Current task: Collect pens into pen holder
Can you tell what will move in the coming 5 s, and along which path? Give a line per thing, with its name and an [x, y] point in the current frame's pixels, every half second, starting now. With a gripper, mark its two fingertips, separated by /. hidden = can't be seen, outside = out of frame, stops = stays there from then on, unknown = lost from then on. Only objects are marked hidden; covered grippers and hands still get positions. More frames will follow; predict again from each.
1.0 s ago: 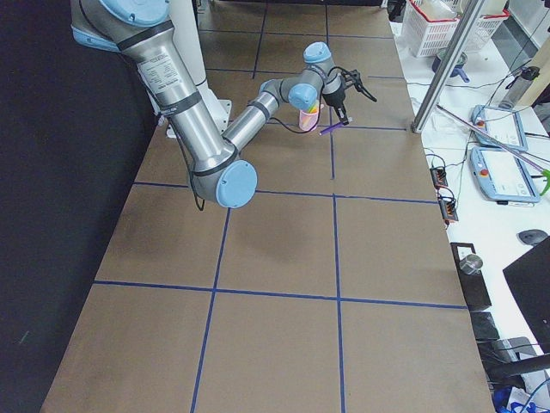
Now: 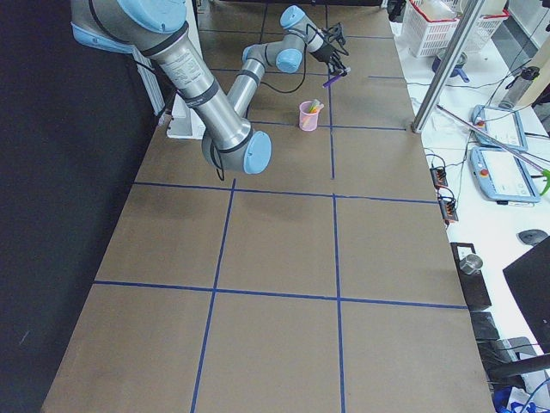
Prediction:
purple pen: [336, 77] [330, 85] [324, 92] [318, 99] [315, 104] [313, 108] [311, 112] stops
robot's left gripper: [318, 2]/[312, 8] outside/[308, 5] outside/[308, 4] outside/[308, 3] outside/[308, 3] outside/[308, 3] outside/[308, 3] outside/[307, 3] outside stops
robot's right gripper: [345, 73]/[345, 76] [343, 79]/[343, 82] [337, 89]/[338, 92] [326, 94]/[326, 96] [322, 97]/[322, 99] [322, 93]/[323, 101] [325, 86]/[327, 101] [336, 103]/[339, 120] [335, 155]/[342, 174] [320, 223]/[330, 245] [311, 269]/[322, 298]

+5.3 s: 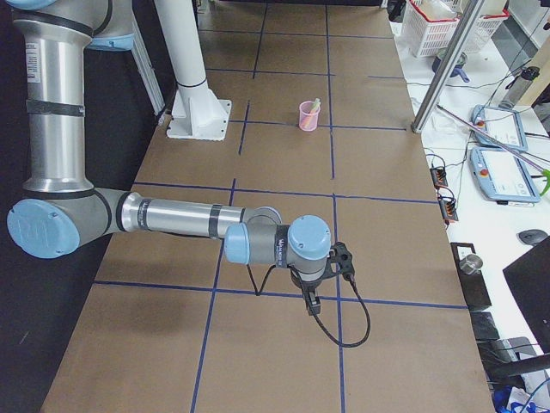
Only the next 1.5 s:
robot's right gripper: [302, 275]/[311, 306] [290, 261]/[296, 292] [287, 262]/[292, 293] [285, 264]/[289, 295]

